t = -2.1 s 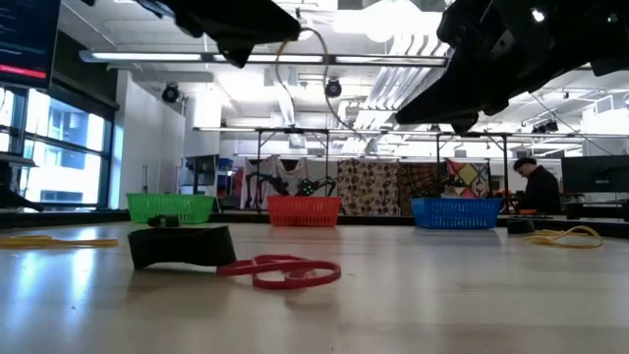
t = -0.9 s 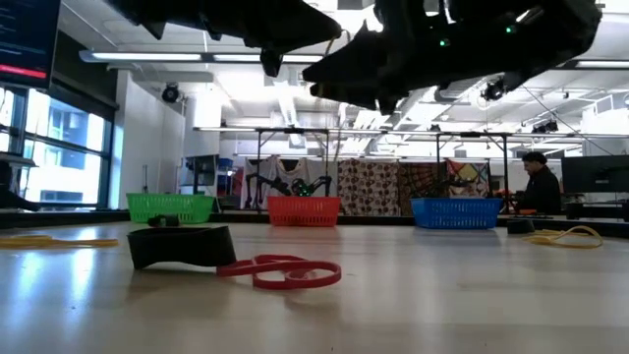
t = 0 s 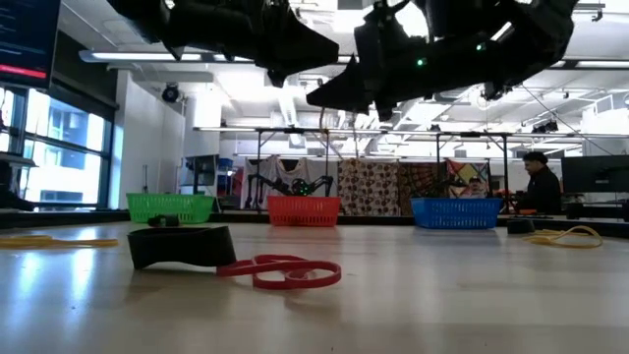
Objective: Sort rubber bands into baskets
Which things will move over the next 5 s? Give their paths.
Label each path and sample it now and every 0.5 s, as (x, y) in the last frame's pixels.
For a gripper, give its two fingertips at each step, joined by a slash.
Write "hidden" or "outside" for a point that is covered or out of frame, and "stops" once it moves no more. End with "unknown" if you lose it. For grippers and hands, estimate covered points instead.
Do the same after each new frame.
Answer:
yellow rubber band: (337, 120) (364, 145) (407, 167) (439, 185) (447, 198) hidden hidden hidden hidden hidden hidden
robot's left gripper: (337, 58)/(338, 51) (328, 57)/(329, 45) (312, 86)/(312, 76) (305, 88)/(307, 79) (305, 79)/(302, 68) stops
robot's right gripper: (309, 99)/(309, 99) (331, 118)/(331, 118) (385, 145)/(385, 145) (423, 170)/(423, 170) (440, 193)/(440, 193) (441, 197)/(441, 197) (437, 196)/(437, 196) (441, 200)/(441, 200) (450, 205)/(450, 205) (444, 203)/(444, 203) (441, 210)/(443, 210)

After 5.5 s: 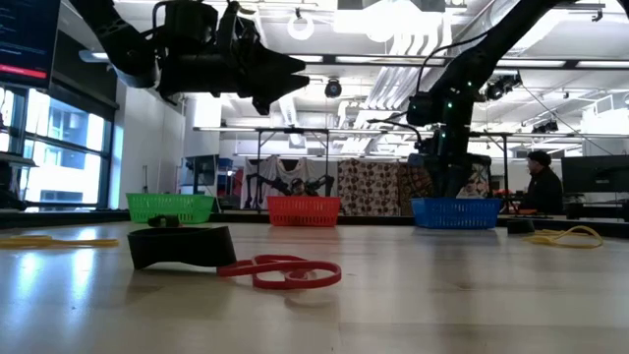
yellow rubber band: (563, 237) (563, 237) (563, 237) (563, 237) (562, 237) (559, 235) (555, 234) (541, 228) (455, 205) (436, 192) (436, 183)
robot's left gripper: (309, 80)/(305, 66) (310, 85)/(306, 71) (309, 93)/(307, 87) (310, 92)/(310, 90) (323, 99)/(323, 99) (327, 110)/(327, 109) (326, 104)/(326, 104) (327, 103)/(327, 103) (330, 105)/(330, 105) stops
robot's right gripper: (440, 202)/(451, 201) (438, 197)/(439, 197) (434, 165)/(434, 165) (492, 189)/(492, 189) (535, 201)/(536, 202) (548, 233)/(546, 228) (547, 245)/(545, 244) (532, 232)/(532, 232) (444, 181)/(444, 181) (411, 153)/(411, 153) (429, 154)/(429, 154)

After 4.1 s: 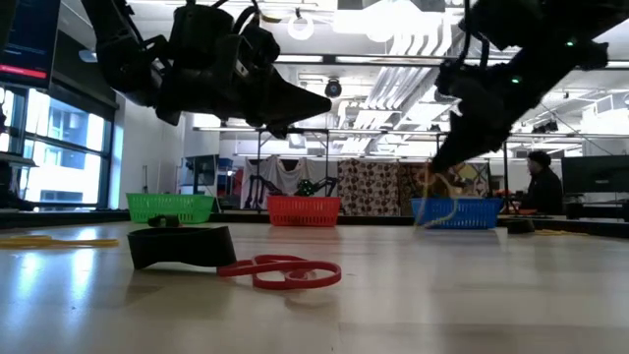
yellow rubber band: (435, 200) (436, 190) (440, 183) (449, 188) hidden hidden hidden hidden hidden hidden hidden
robot's right gripper: (431, 172)/(431, 172) (412, 152)/(412, 152) (435, 156)/(435, 156) (442, 179)/(442, 179) (445, 190)/(445, 190) (449, 196)/(449, 196) (446, 226)/(447, 226) (439, 217)/(451, 217) (426, 190)/(438, 189) (442, 153)/(442, 153) (501, 208)/(507, 207)

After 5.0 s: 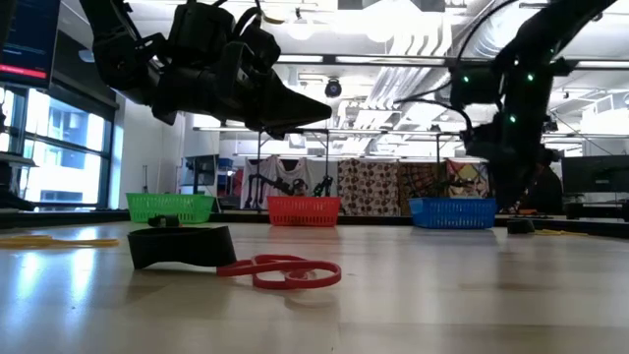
wide black rubber band: (520, 226) (519, 226) (518, 226) (515, 227) (460, 187) (389, 131) (354, 136) (326, 151) (316, 169) hidden hidden
robot's left gripper: (330, 112)/(330, 112) (330, 112)/(330, 112) (330, 112)/(330, 112) (330, 113)/(330, 113) (329, 129)/(329, 129) (326, 138)/(326, 138) (328, 131)/(328, 131) (301, 141)/(301, 141) (265, 137)/(265, 137) (257, 145)/(257, 145) (256, 151)/(256, 151)
robot's right gripper: (501, 208)/(507, 207) (502, 215)/(512, 213) (502, 219)/(512, 217) (510, 235)/(511, 235) (451, 191)/(451, 191) (378, 122)/(378, 122) (336, 122)/(336, 122) (316, 148)/(316, 148) (304, 183)/(304, 183) (305, 204)/(305, 204) (304, 204)/(313, 205)

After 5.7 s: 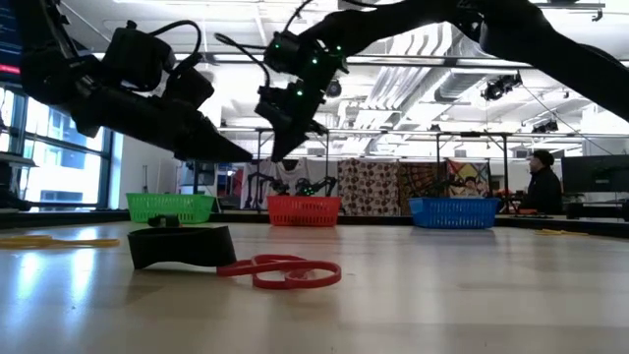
red rubber band: (160, 226) (160, 226) (160, 226) (160, 226) (160, 226) (161, 225) (164, 218) (167, 211) (173, 197) (187, 173) (196, 159)
wide black rubber band: (163, 222) (163, 222) (163, 222) (163, 222) (163, 222) (164, 222) (165, 220) (167, 218) (173, 218) (180, 221) (180, 221)
robot's left gripper: (253, 158)/(253, 158) (248, 166)/(248, 166) (233, 163)/(233, 163) (183, 182)/(183, 182) (155, 216)/(154, 217) (156, 227)/(154, 230) (159, 232)/(158, 233) (162, 216)/(162, 216) (177, 171)/(177, 171) (196, 129)/(196, 129) (203, 115)/(203, 115)
robot's right gripper: (277, 161)/(277, 161) (264, 156)/(264, 156) (294, 146)/(294, 146) (360, 148)/(360, 148) (369, 148)/(369, 148) stops

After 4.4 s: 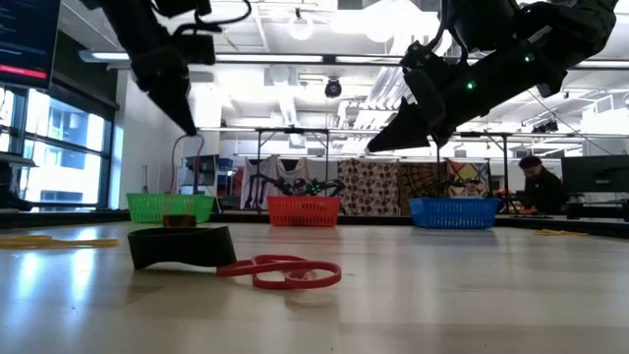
red rubber band: (185, 177) (197, 157) (191, 165) (186, 172) (181, 180) hidden hidden hidden hidden hidden hidden
robot's left gripper: (194, 135)/(194, 135) (202, 115)/(202, 115) (190, 126)/(190, 126) (188, 126)/(188, 126) (180, 154)/(180, 154) (168, 192)/(168, 192) (170, 194)/(171, 194) (200, 171)/(204, 171) (235, 139)/(238, 138) (249, 126)/(248, 123) (248, 125)/(246, 122)
robot's right gripper: (369, 149)/(369, 149) (369, 148)/(369, 148) (369, 148)/(369, 148) (369, 148)/(369, 148) (371, 151)/(371, 151) (371, 151)/(371, 151) (372, 152)/(372, 152) (371, 153)/(371, 153) (426, 180)/(426, 180) (513, 203)/(513, 202) (533, 209)/(546, 204)

